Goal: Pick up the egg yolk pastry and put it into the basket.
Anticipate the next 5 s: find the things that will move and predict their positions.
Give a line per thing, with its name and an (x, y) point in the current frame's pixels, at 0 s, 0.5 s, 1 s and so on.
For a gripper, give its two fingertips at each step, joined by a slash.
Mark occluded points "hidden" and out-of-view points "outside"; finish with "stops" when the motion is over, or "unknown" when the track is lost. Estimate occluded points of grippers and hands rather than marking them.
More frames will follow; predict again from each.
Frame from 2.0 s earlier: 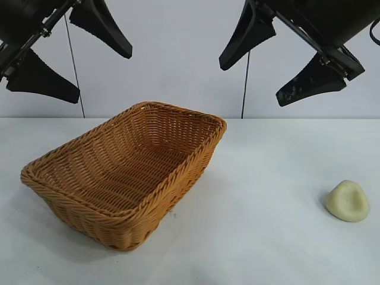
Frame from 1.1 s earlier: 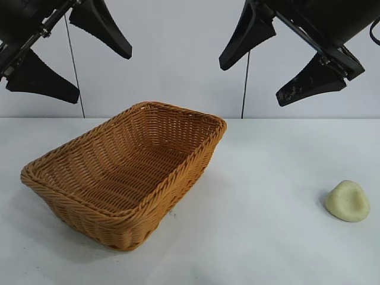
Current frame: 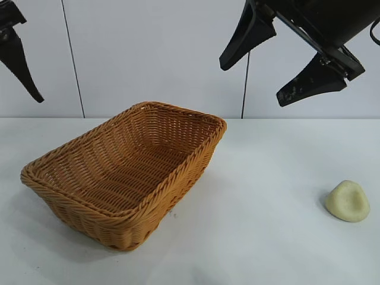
brown wicker basket: (125, 173) (125, 173) (128, 175) (143, 181) (152, 140) (161, 158) (176, 173) (183, 180) stops
left gripper: (42, 101)/(0, 144) (61, 149)/(5, 197) (83, 189)/(30, 235) (69, 207)/(57, 229) (76, 162)/(65, 171) (81, 163)/(65, 162) (98, 172)/(82, 167) (112, 173)/(84, 166) (124, 140)/(69, 151) (107, 87)/(54, 90) (52, 80)/(0, 83)

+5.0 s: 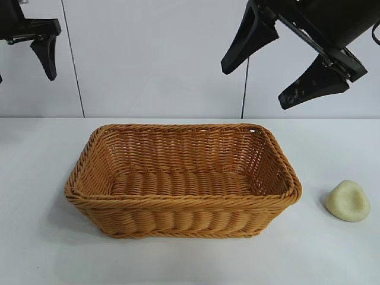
pale yellow egg yolk pastry: (347, 201) (347, 201) (347, 201) (347, 201) (347, 201) (347, 201) (347, 201) (347, 201) (347, 201) (347, 200) (348, 184)
right gripper: (224, 71)/(281, 106) (224, 71)/(281, 106) (224, 72)/(281, 106) (225, 73)/(282, 107) (236, 82)/(295, 109) (297, 96)/(357, 100) (341, 110)/(379, 114) (322, 172)/(378, 174) (319, 195)/(373, 197) (338, 195)/(363, 191) (342, 183)/(364, 175)

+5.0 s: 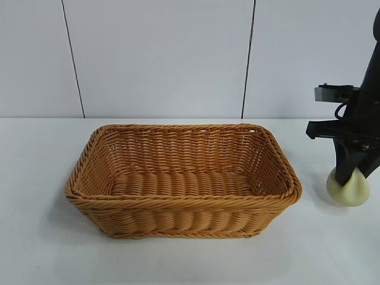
pale yellow egg yolk pastry: (348, 186) (350, 148) (320, 91) (226, 84) (191, 160) (189, 186) stops
right gripper: (341, 185)/(364, 177) (346, 147)/(366, 137) (317, 90)/(338, 80) (223, 83)/(243, 72) (188, 158)/(205, 148) (177, 153)/(218, 144) (223, 89)/(265, 79) (314, 75)/(359, 74) (345, 75)/(378, 76) (320, 89)/(365, 90) (341, 81)/(379, 83)

